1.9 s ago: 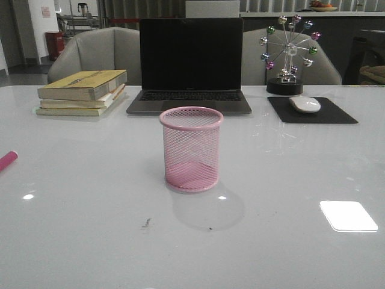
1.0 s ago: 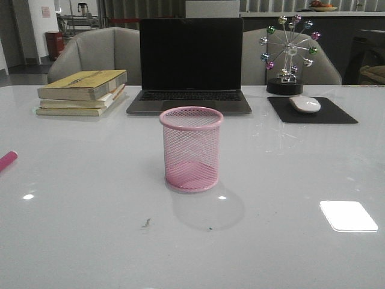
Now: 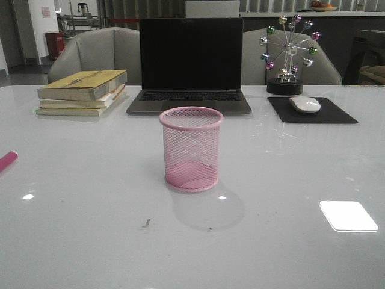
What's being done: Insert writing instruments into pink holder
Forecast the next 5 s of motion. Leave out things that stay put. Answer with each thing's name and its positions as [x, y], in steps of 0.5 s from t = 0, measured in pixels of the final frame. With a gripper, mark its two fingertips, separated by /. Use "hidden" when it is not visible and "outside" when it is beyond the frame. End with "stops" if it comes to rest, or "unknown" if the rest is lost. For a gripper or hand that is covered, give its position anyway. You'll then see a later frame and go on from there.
green highlighter pen: hidden hidden hidden hidden hidden hidden hidden hidden [315, 40] [208, 41] [185, 88]
robot's right gripper: outside outside outside outside outside outside outside outside [328, 22]/[348, 23] outside [178, 75]/[195, 72]

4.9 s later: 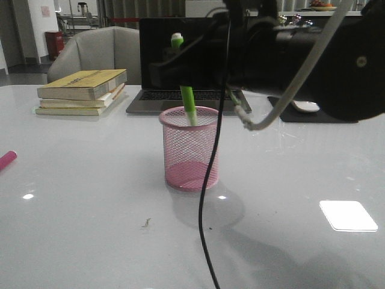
green highlighter pen: [185, 81] [187, 116] [188, 137] stops
pink highlighter pen: [5, 162] [5, 162] [5, 162] [5, 162] [5, 162] [5, 162] [5, 162] [5, 162] [5, 162] [4, 162] [7, 108]
robot's left gripper: outside outside outside outside outside outside outside outside/[24, 159] [1, 159]/[31, 160] [2, 167]/[24, 167] [4, 149]/[17, 149]
robot's right gripper: [178, 59]/[196, 56] [173, 95]/[199, 89] [213, 36]/[246, 32] [369, 12]/outside outside outside stops

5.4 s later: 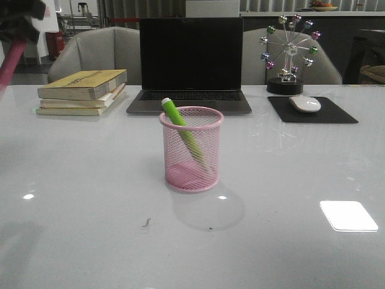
pink highlighter pen: [10, 63] [113, 65] [196, 72] [198, 99] [200, 126] [200, 137] stops
robot's left gripper: [29, 35]/[42, 35] outside [205, 47]/[219, 48] [207, 53]/[221, 54] [202, 42]/[230, 43] [171, 30]/[200, 31] outside outside stops

